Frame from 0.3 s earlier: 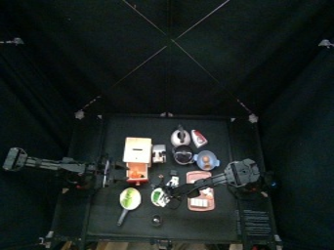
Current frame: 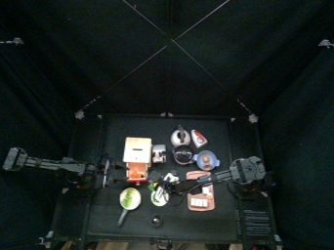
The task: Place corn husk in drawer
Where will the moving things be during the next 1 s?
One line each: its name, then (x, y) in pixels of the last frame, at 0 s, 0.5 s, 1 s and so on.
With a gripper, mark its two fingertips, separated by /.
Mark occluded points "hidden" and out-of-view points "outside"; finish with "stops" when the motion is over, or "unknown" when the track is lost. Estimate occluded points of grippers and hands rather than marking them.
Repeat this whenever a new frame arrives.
green corn husk: (152, 187) (140, 171) (137, 172)
right gripper: (154, 188)/(153, 186) (142, 173)/(141, 170) (139, 174)/(139, 171)

